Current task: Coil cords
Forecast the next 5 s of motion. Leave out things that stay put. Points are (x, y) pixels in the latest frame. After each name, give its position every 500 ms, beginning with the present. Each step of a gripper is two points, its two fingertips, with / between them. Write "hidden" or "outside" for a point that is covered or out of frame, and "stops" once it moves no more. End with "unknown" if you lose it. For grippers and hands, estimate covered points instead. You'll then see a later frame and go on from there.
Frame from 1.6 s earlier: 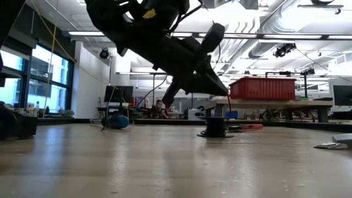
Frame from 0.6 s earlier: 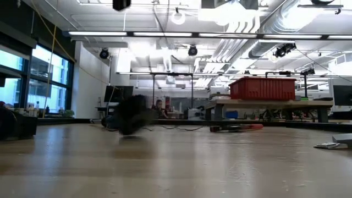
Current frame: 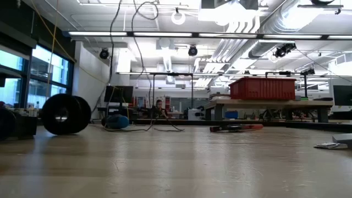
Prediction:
black wire spool: (65, 114) (85, 114) (102, 115) (106, 115) (109, 115) (109, 115) (124, 115) (158, 115) (170, 116) (223, 117) (250, 116)
red and black cord: (133, 83) (144, 81) (153, 81) (154, 88) (154, 93) (154, 93) (154, 93) (152, 85) (162, 94) (180, 107) (184, 108)
left gripper: outside outside outside outside outside outside outside outside outside (166, 0)/(158, 10) (168, 7)/(158, 25)
right gripper: outside outside (195, 25)/(197, 47) (159, 53)/(167, 68) (131, 77)/(144, 85) (134, 82)/(144, 88) (147, 75)/(150, 78) (165, 23)/(167, 26) outside outside outside

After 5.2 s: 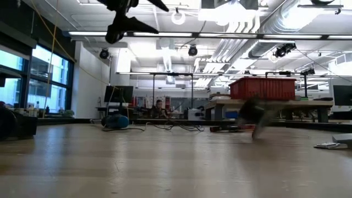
black wire spool: (255, 115) (231, 118) (207, 121) (193, 123) (193, 123) (193, 123) (193, 123) (193, 123) (193, 121) (195, 113) hidden
red and black cord: (184, 107) (187, 107) (191, 107) (191, 112) (187, 123) (190, 121) (190, 121) (190, 121) (190, 121) (189, 117) (186, 109)
left gripper: (168, 11)/(158, 33) (157, 19)/(147, 39) (145, 28)/(136, 45) (141, 36)/(132, 50) (148, 42)/(137, 55) (181, 83)/(170, 95) (187, 108)/(176, 116) (186, 112)/(175, 119) (189, 112)/(181, 118) (192, 104)/(190, 106) outside
right gripper: outside outside outside outside (256, 67)/(266, 71) (261, 60)/(274, 74) (267, 54)/(279, 69) (267, 54)/(278, 69) (267, 54)/(278, 69) (259, 43)/(270, 59) (232, 0)/(237, 20)

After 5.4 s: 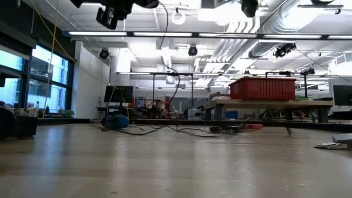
red and black cord: (179, 114) (177, 118) (166, 110) (168, 109) (169, 108) (169, 107) (168, 105) stops

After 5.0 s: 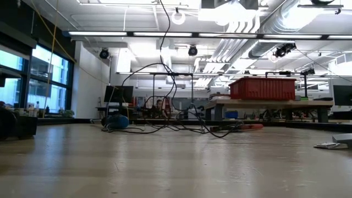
red and black cord: (168, 103) (168, 104) (170, 106) (173, 104) (176, 102) (179, 100) (178, 97) (177, 95) (174, 95) (170, 95) (167, 93)

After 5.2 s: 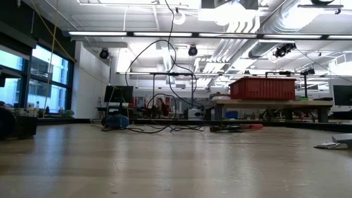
red and black cord: (166, 92) (166, 92) (169, 92) (172, 91) (176, 90) (179, 89) (180, 89) (176, 89) (172, 88) (170, 92) (172, 107)

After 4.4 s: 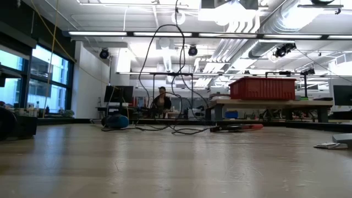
red and black cord: (170, 88) (172, 107) (172, 107) (173, 107) (173, 107) (173, 107) (173, 107) (173, 107) (174, 107) (179, 104) (184, 100)

